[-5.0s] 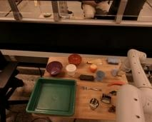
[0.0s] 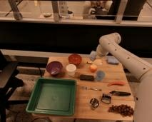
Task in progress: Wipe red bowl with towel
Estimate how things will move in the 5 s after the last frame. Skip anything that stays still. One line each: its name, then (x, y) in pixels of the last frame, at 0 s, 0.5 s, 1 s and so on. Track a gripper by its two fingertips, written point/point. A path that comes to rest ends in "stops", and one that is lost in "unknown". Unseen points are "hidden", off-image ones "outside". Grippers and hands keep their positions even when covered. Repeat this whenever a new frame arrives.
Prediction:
crumpled light blue towel: (93, 56) (91, 56) (89, 57) (88, 57) (86, 58) (84, 59) (82, 59) (80, 60) (78, 60) (77, 61) (75, 61)
robot's right gripper: (96, 56)/(96, 56) (90, 57)/(90, 56) (88, 57)/(88, 56) (86, 57)/(86, 56) (85, 58)/(85, 57) (83, 58)/(83, 57) (82, 59)/(81, 58) (80, 59)/(80, 59) (79, 60)/(78, 59) (78, 60)/(77, 60) (77, 61)/(77, 60)

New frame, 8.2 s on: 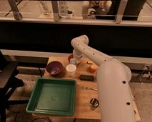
crumpled light blue towel: (74, 61) (74, 61) (74, 61) (75, 61) (75, 60) (74, 59) (73, 58) (71, 58) (71, 59) (72, 60) (73, 61)
robot's right gripper: (76, 62)/(76, 61) (76, 62)/(76, 61) (77, 61)/(76, 61) (78, 61)/(77, 60) (79, 59)/(78, 58) (81, 59)/(80, 58) (79, 58)/(78, 57) (74, 56)/(73, 55) (73, 57)/(73, 57) (75, 60)/(74, 59) (76, 60)/(75, 60)

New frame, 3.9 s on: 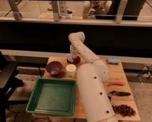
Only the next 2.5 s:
crumpled light blue towel: (71, 59) (72, 60) (72, 61) (74, 61) stops
robot's right gripper: (73, 57)/(73, 56) (75, 59)/(74, 59) (75, 61)/(75, 60) (77, 60)/(77, 59) (77, 59)/(77, 58) (76, 59)/(76, 58)

